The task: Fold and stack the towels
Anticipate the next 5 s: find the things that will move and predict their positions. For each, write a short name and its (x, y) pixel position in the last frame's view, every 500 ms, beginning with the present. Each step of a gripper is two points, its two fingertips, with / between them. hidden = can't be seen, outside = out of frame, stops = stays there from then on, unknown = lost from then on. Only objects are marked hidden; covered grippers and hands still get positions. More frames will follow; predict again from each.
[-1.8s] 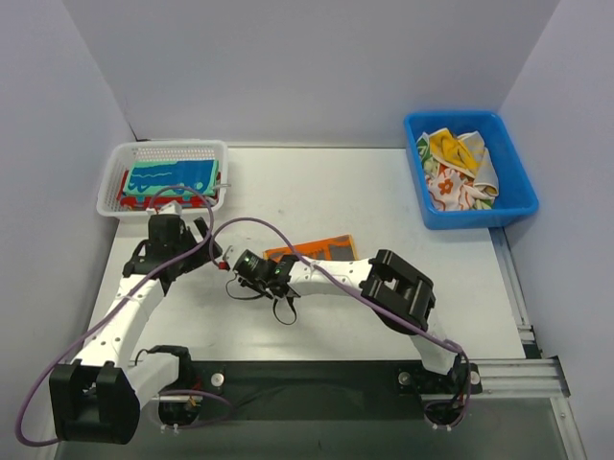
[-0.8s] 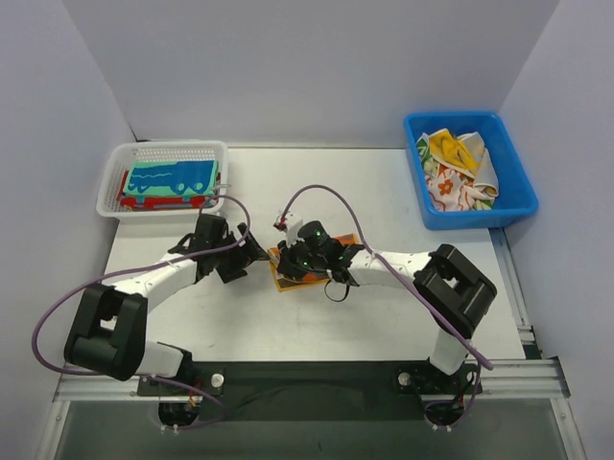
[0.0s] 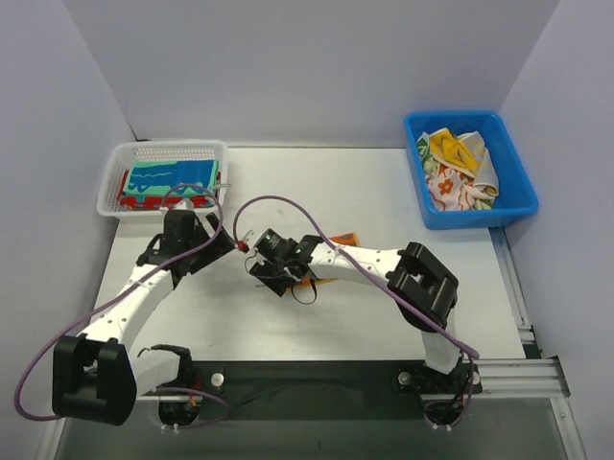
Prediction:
robot's left gripper: (210, 260)/(236, 243) (199, 256)/(226, 242) (196, 257)/(223, 243) (194, 257)/(221, 243) (194, 258)/(221, 243) (215, 266)/(239, 250) (249, 271)/(271, 254) (260, 264)/(280, 247) (242, 264)/(264, 247) (212, 253)/(238, 239) (249, 268)/(277, 261)
robot's right gripper: (274, 286)/(282, 275) (279, 294)/(286, 280) (277, 290)/(282, 278) (275, 294)/(279, 283) (279, 287)/(279, 287) (287, 279)/(288, 278) (284, 275)/(285, 275) (284, 271)/(284, 271) (272, 278)/(278, 270) (280, 277)/(298, 263) (337, 259)/(363, 253)

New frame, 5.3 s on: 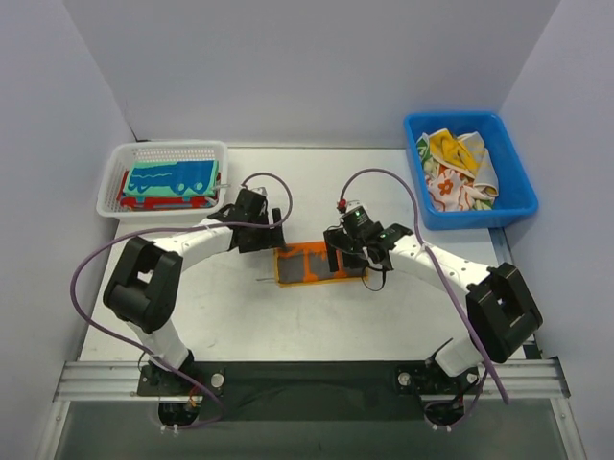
robot's left gripper: (259, 248)/(285, 244) (270, 244)/(286, 242) (271, 245)/(281, 244) (275, 253)/(276, 253) (275, 261)/(276, 261) (274, 261)/(275, 261) (275, 259)/(276, 258) (266, 248)/(275, 244) (239, 238)/(264, 223) (267, 256)/(292, 243) (271, 259)/(293, 247)
robot's right gripper: (332, 265)/(357, 258) (327, 266)/(351, 259) (326, 268)/(350, 260) (320, 266)/(344, 260) (277, 271)/(298, 260) (264, 284)/(284, 265) (270, 279)/(283, 265) (284, 271)/(285, 271) (294, 262)/(294, 262) (287, 261)/(287, 260) (286, 261)/(286, 261)

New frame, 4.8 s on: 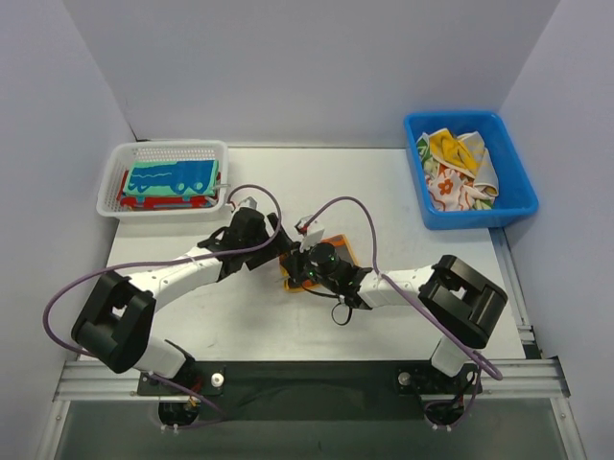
orange and grey towel: (319, 264) (319, 264) (308, 257) (276, 228) (241, 194) (217, 177) (192, 168) (183, 171) (179, 171) stops
robot's left gripper: (270, 257)/(294, 244) (283, 257)/(290, 253) (282, 247)/(284, 246) (253, 211)/(255, 211) (208, 160)/(211, 161) (178, 145)/(181, 146) (155, 147)/(157, 147) (148, 151)/(150, 152) (143, 150)/(146, 152) (120, 150)/(149, 156) (135, 189)/(152, 181)
robot's right gripper: (285, 261)/(286, 260) (285, 264)/(286, 264) (282, 274)/(305, 259) (322, 271)/(349, 255) (331, 276)/(358, 260) (325, 273)/(350, 257) (320, 273)/(345, 257) (319, 275)/(343, 258) (318, 277)/(342, 259) (318, 277)/(342, 259) (323, 273)/(347, 255)

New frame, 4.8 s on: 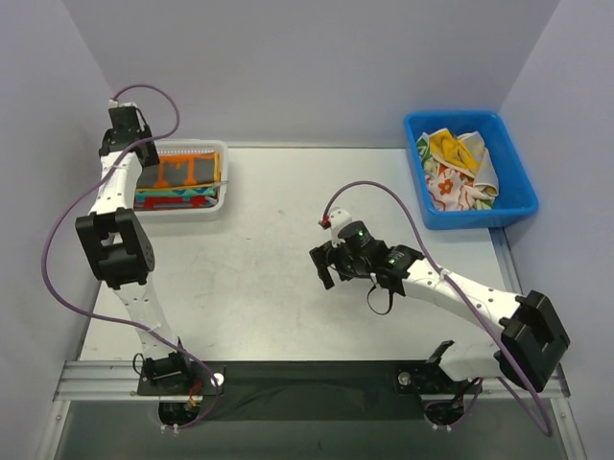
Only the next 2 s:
robot's left gripper: (130, 165)/(149, 161) (131, 197)/(156, 181) (139, 189)/(176, 178) (143, 260)/(181, 250) (144, 277)/(178, 265)
robot's right gripper: (320, 273)/(344, 254) (333, 266)/(361, 250) (400, 241)/(440, 239) (430, 255)/(471, 258) (435, 259)/(476, 262)

